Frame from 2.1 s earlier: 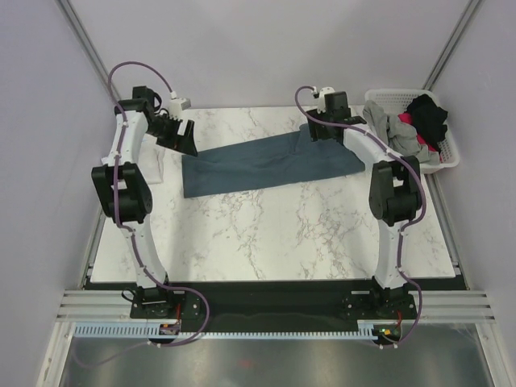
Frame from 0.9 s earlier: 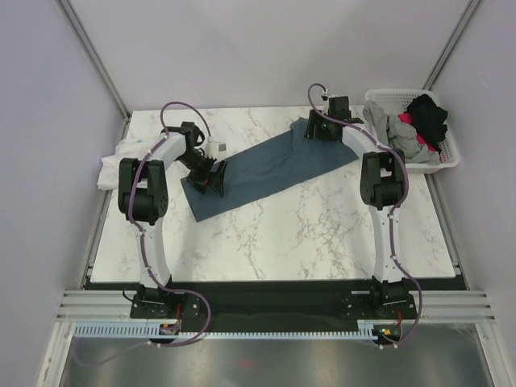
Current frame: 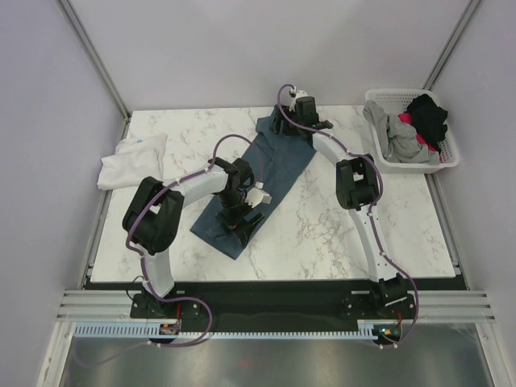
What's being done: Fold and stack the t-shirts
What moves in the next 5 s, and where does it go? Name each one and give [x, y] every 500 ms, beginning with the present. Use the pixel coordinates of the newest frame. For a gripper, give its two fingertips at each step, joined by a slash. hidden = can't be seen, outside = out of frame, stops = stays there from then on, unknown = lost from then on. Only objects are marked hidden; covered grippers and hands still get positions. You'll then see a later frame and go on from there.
blue t-shirt: [259, 182] [259, 182] [259, 182] [260, 182] [265, 183] [270, 183] [274, 182] stops
robot's left gripper: [230, 234]/[245, 247] [244, 210]/[257, 227] [236, 212]/[250, 228] [236, 224]/[250, 238] [256, 238]/[268, 253] [273, 236]/[285, 249] [279, 231]/[291, 246] [280, 209]/[291, 231] [230, 194]/[250, 192] [231, 241]/[248, 231] [235, 244]/[246, 236]
robot's right gripper: [270, 129]/[285, 129] [281, 120]/[297, 121] [307, 143]/[321, 149] [305, 141]/[313, 144] [301, 136]/[308, 138] [296, 130]/[302, 132] [296, 127]/[303, 130] [317, 120]/[329, 125] [321, 181]/[333, 190] [319, 234]/[330, 244] [302, 236]/[312, 246]

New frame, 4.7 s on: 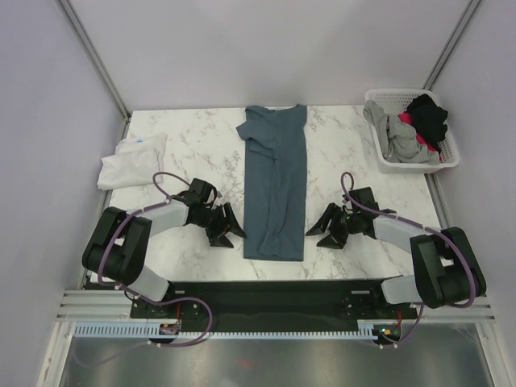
blue t-shirt: [275, 181] [275, 181] [275, 181] [275, 181] [275, 170] [275, 152] stops
robot's left gripper: [233, 245]/[246, 236] [239, 245]/[250, 237] [244, 248]/[252, 242] [250, 249]/[250, 249] [253, 227]/[253, 227] [254, 164]/[254, 164] [250, 148]/[258, 143] [237, 167]/[250, 159] [238, 199]/[251, 189] [248, 189]/[257, 180] [246, 192]/[255, 184]
robot's right gripper: [307, 234]/[317, 244] [300, 239]/[309, 248] [296, 247]/[303, 253] [299, 251]/[300, 252] [301, 224]/[301, 224] [304, 162]/[304, 162] [296, 140]/[298, 143] [306, 154]/[313, 160] [302, 187]/[308, 193] [298, 186]/[304, 192] [302, 187]/[302, 187]

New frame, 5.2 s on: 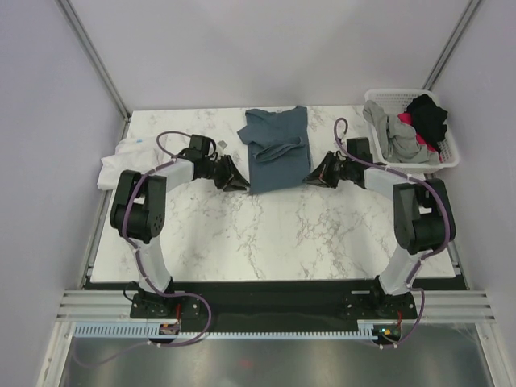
blue t-shirt: [277, 149] [280, 155] [281, 157] [279, 158] [275, 165] [272, 171] [272, 166] [272, 160] stops
robot's left gripper: [247, 189]/[250, 186] [243, 199]/[252, 191] [255, 202]/[264, 194] [256, 198]/[256, 198] [253, 197]/[253, 197] [251, 193]/[251, 193] [242, 141]/[250, 137] [227, 146]/[244, 141] [226, 176]/[240, 168] [240, 168]/[249, 160] [245, 174]/[254, 166]
robot's right gripper: [305, 182]/[305, 182] [307, 196]/[307, 196] [306, 194]/[306, 194] [307, 194]/[307, 194] [310, 188]/[310, 188] [308, 180]/[308, 180] [294, 128]/[298, 131] [294, 129]/[306, 135] [274, 145]/[285, 151] [270, 158]/[280, 166] [269, 159]/[279, 166]

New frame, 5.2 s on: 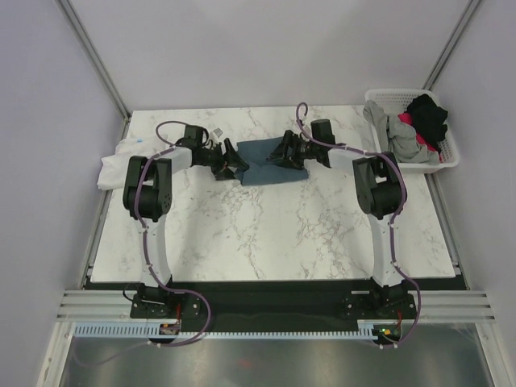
blue t-shirt: [272, 161] [271, 162] [270, 163] [268, 164] [253, 164] [213, 161] [179, 160] [157, 162] [146, 160] [141, 158] [138, 160]
robot's left gripper: [238, 177]/[248, 167] [238, 176]/[247, 164] [242, 174]/[250, 162] [244, 173]/[246, 171] [236, 169]/[236, 169] [194, 159]/[194, 159] [159, 149]/[159, 149] [136, 155]/[136, 155] [129, 149]/[129, 149] [120, 145]/[120, 145] [112, 154]/[112, 154]
robot's right gripper: [267, 161]/[278, 168] [263, 165]/[274, 170] [262, 167]/[274, 170] [262, 167]/[274, 170] [269, 164]/[283, 164] [291, 146]/[307, 147] [293, 150]/[309, 152] stops

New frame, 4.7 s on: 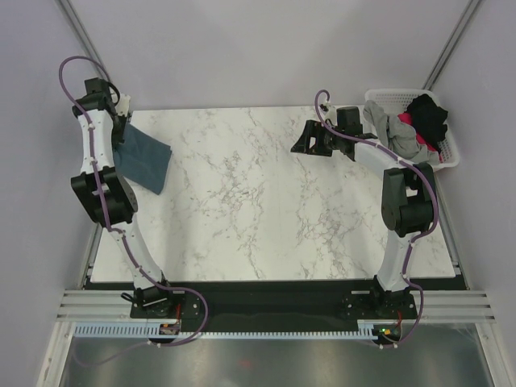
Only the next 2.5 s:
blue t-shirt: [139, 159] [136, 162] [131, 165] stops
robot's left gripper: [115, 148]/[115, 148] [108, 155]/[108, 155] [107, 165]/[107, 165] [102, 154]/[124, 158] [144, 132]/[165, 133] [183, 109]/[206, 113]
robot's right gripper: [293, 150]/[308, 152] [293, 152]/[308, 154] [293, 154]/[308, 156] [292, 156]/[307, 157] [306, 142]/[328, 139] [350, 124]/[379, 123]

